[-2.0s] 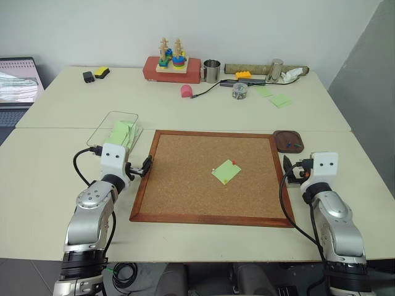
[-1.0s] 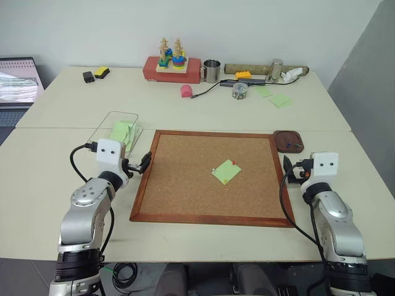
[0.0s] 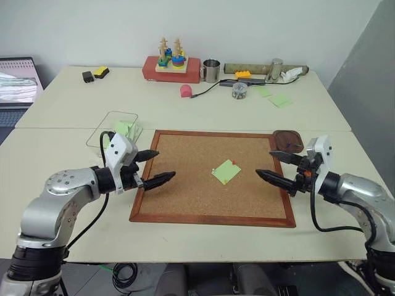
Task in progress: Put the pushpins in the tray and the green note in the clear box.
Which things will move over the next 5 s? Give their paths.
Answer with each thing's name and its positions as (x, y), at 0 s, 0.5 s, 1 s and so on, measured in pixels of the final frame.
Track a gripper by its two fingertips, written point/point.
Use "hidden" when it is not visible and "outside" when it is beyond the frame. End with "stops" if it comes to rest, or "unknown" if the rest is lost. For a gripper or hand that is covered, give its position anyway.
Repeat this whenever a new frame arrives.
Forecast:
red pushpin: (234, 163) (234, 163) (234, 163) hidden hidden hidden hidden hidden hidden hidden (280, 137)
left gripper: (159, 152)/(176, 173) (165, 155)/(178, 174) (191, 173)/(195, 178) (196, 178)/(199, 182) (202, 183)/(203, 185) (205, 186)/(205, 187) stops
right gripper: (255, 170)/(269, 152) (249, 175)/(262, 156) (235, 166)/(252, 150) (232, 165)/(244, 154) (229, 163)/(236, 157) (234, 159)/(236, 157) (256, 151)/(258, 149) (278, 142)/(280, 140) (284, 141)/(288, 138) (252, 161)/(260, 151) (221, 181)/(232, 164)

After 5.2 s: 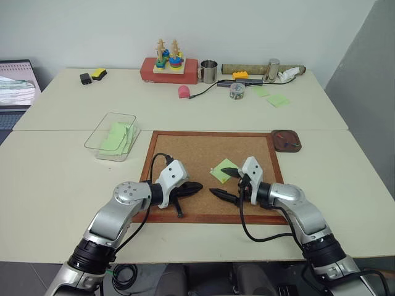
yellow pushpin: (223, 179) hidden hidden hidden hidden hidden hidden (288, 137) stops
left gripper: (203, 186)/(203, 187) (202, 186)/(202, 187) (202, 186)/(202, 188) (200, 187)/(200, 189) (198, 188)/(198, 191) (199, 189)/(199, 191) (199, 189)/(199, 191) (196, 188)/(197, 190) (188, 178)/(192, 184) (189, 181)/(192, 186) (194, 187)/(194, 189)
right gripper: (209, 189)/(220, 170) (214, 182)/(219, 173) (223, 173)/(224, 171) (253, 157)/(255, 155) (283, 141)/(285, 139) (285, 137)/(293, 135) (273, 140)/(288, 135) (234, 169)/(246, 152) (224, 172)/(239, 153) (211, 173)/(226, 154) (201, 174)/(214, 158)

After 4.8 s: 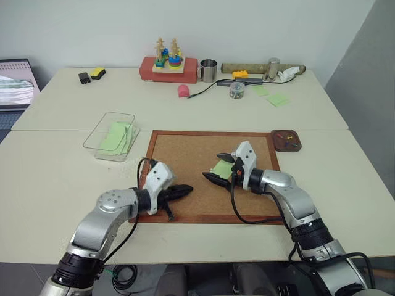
green note: (224, 169) (225, 169) (226, 168) (229, 161) (228, 146) (225, 152) (222, 158) (204, 194) (217, 158) (220, 138) (214, 136)
left gripper: (193, 187)/(193, 189) (195, 187)/(195, 189) (195, 187)/(196, 189) (195, 182)/(197, 184) (196, 163)/(201, 166) (197, 158)/(205, 162) (197, 154)/(209, 157) (209, 153)/(218, 156) (183, 122)/(185, 121) (189, 129)/(197, 129) (197, 134)/(210, 139)
right gripper: (202, 173)/(216, 155) (202, 172)/(211, 161) (206, 166)/(207, 164) (207, 157)/(208, 155) (208, 145)/(209, 142) (205, 160)/(206, 157) (202, 175)/(202, 172) (196, 187)/(195, 184) (214, 144)/(214, 141) (220, 119)/(221, 115) (214, 113)/(215, 110)

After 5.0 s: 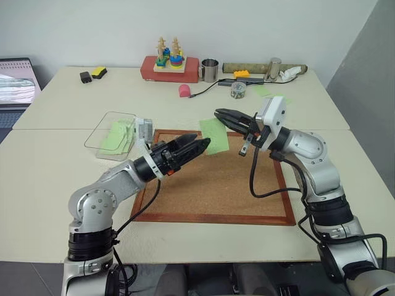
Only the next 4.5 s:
green note: (214, 136) (209, 139) (209, 138) (188, 134) (231, 159) (225, 158) (208, 155) (172, 145) (136, 135) (122, 132)
left gripper: (197, 134)/(210, 139) (208, 138)/(218, 137) (214, 138)/(216, 137) (191, 134)/(193, 133) (232, 161)/(234, 162) (226, 160)/(228, 161) (207, 155)/(209, 156) (167, 140)/(169, 143) (127, 126)/(129, 130) (113, 119)/(116, 125)
right gripper: (214, 113)/(215, 110) (207, 115)/(209, 111) (208, 115)/(209, 111) (214, 112)/(215, 108) (287, 131)/(288, 128) (287, 137)/(294, 133) (272, 138)/(285, 131) (242, 142)/(254, 127) (212, 145)/(224, 124) (200, 147)/(212, 122)

